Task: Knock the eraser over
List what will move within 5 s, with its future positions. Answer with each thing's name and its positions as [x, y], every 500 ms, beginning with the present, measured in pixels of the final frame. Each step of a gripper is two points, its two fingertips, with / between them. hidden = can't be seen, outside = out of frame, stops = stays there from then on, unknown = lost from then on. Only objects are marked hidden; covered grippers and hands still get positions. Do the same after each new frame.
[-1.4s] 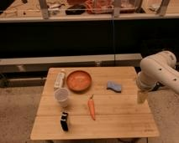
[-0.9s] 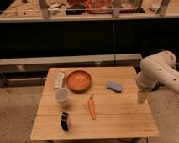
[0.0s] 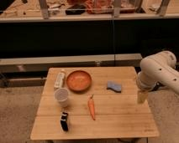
robot's right gripper: [140, 105]/[134, 85] [136, 107]/[130, 86] [130, 112]/[121, 91] [124, 117]/[113, 96] [119, 122]/[106, 102] [115, 127]/[100, 108] [111, 132]/[95, 114] [110, 134]/[94, 117] [105, 135]/[91, 120] [96, 134]/[89, 127] [89, 132]/[88, 131]

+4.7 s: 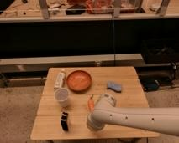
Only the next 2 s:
robot's right gripper: [93, 135]/[87, 129] [86, 132]/[85, 131] [80, 132]/[79, 131] [75, 131]/[74, 130] [70, 129]/[69, 128]

